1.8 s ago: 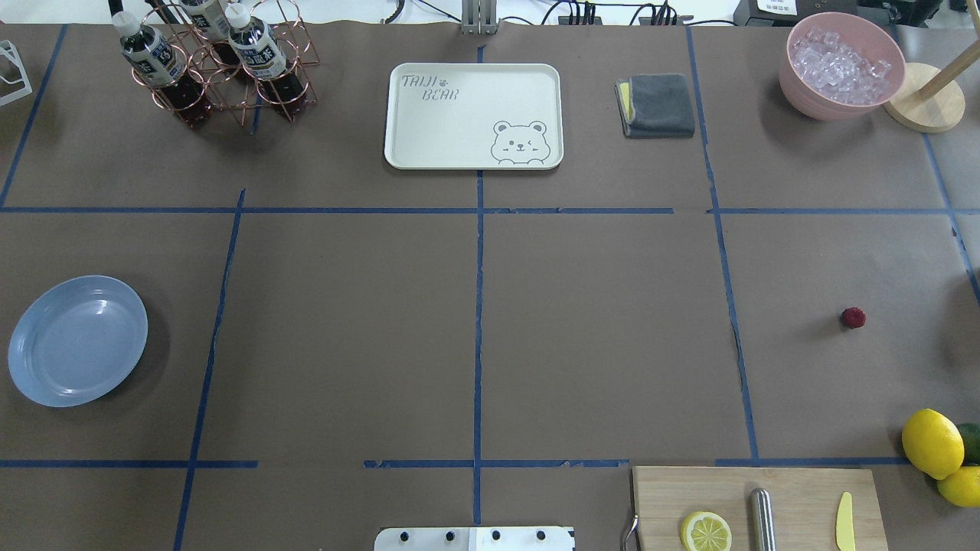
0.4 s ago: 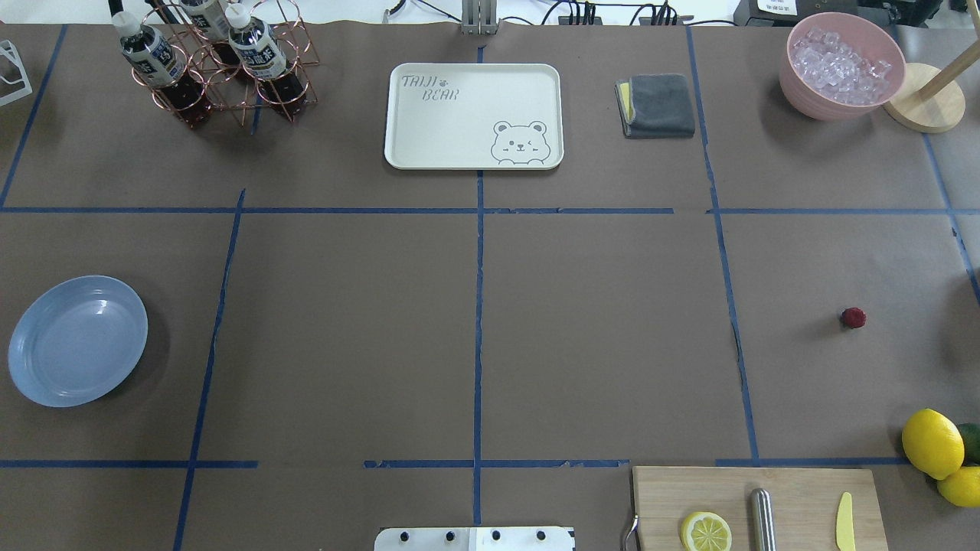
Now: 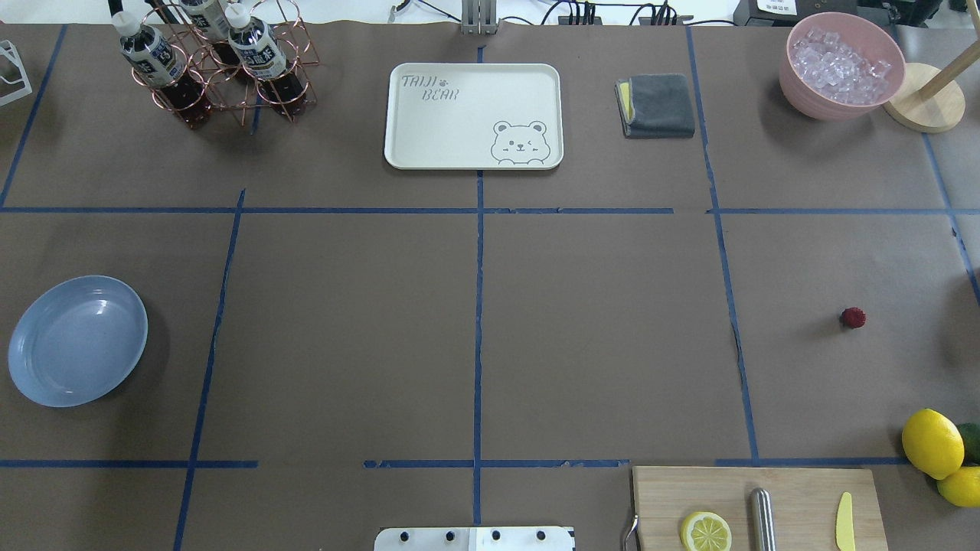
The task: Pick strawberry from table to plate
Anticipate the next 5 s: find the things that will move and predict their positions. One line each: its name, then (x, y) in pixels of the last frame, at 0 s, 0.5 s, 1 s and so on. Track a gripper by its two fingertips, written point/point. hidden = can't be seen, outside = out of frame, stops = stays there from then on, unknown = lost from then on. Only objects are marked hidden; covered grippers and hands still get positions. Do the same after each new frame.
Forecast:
blue plate: (78, 340) (78, 340) (78, 340) (97, 341) (154, 324) (254, 287) (423, 312) (455, 326) (477, 336) stops
robot's left gripper: outside outside/(39, 318) (16, 308)/(53, 324) (41, 316)/(47, 319) (86, 311)/(88, 312) (195, 283)/(197, 283) (366, 321)/(369, 320) (419, 339)/(422, 339) (415, 342)/(417, 342) (413, 342)/(428, 339) (405, 340)/(446, 332)
robot's right gripper: outside outside outside outside outside outside outside outside outside outside (940, 297)/outside

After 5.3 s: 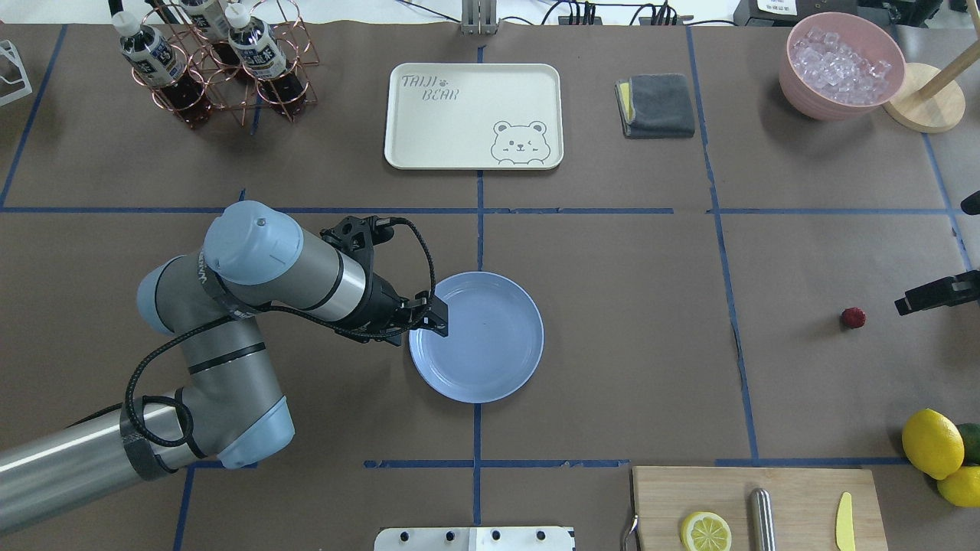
red strawberry: (853, 318) (853, 318) (853, 318) (852, 318) (851, 318) (849, 317) (804, 311) (691, 298) (568, 305) hidden hidden
robot's left gripper: (402, 338)/(445, 330) (398, 338)/(441, 329) (396, 335)/(439, 326) (393, 335)/(437, 326) (393, 335)/(437, 326) (393, 335)/(437, 326) (390, 334)/(434, 325) (349, 322)/(390, 316) (303, 320)/(344, 317) (283, 321)/(324, 319) (284, 322)/(325, 319)
robot's right gripper: (901, 308)/(953, 298) (859, 316)/(913, 310) (832, 320)/(882, 316) (826, 318)/(873, 315) (826, 318)/(869, 315) (830, 319)/(863, 317) (815, 309)/(834, 309) (698, 289)/(715, 294) (548, 300)/(567, 309) (484, 322)/(502, 332) (474, 335)/(493, 345)

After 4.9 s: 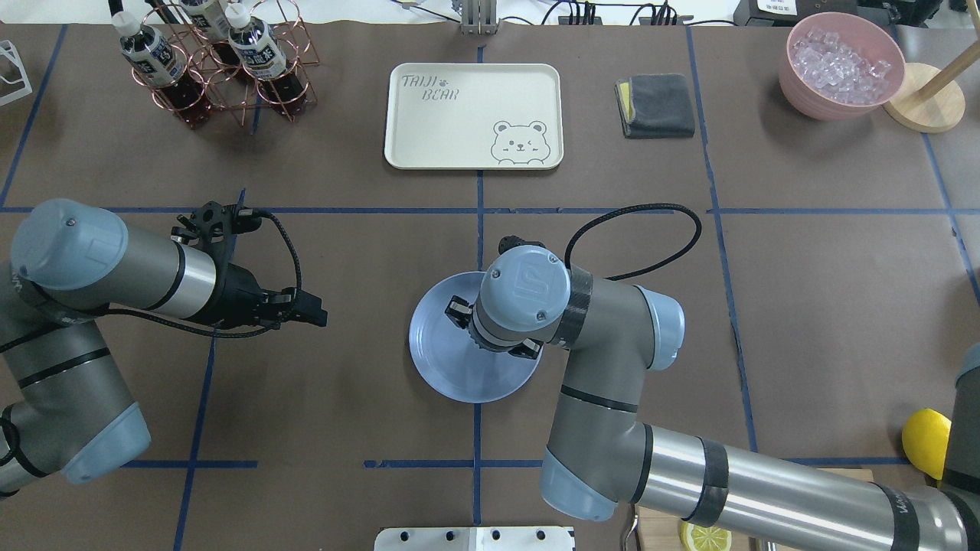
robot's left gripper: (283, 322)/(325, 319) (285, 322)/(327, 319) (285, 322)/(327, 320) (286, 323)/(328, 320) (286, 322)/(328, 320) (280, 321)/(322, 319) (220, 305)/(261, 311) (106, 276)/(143, 292) outside outside outside
robot's right gripper: (476, 335)/(494, 344) (469, 333)/(487, 342) (465, 331)/(483, 340) (469, 332)/(488, 340) (460, 325)/(496, 343) (466, 300)/(519, 327) (589, 293)/(650, 312) (750, 283)/(815, 287) (895, 266)/(959, 260) outside outside

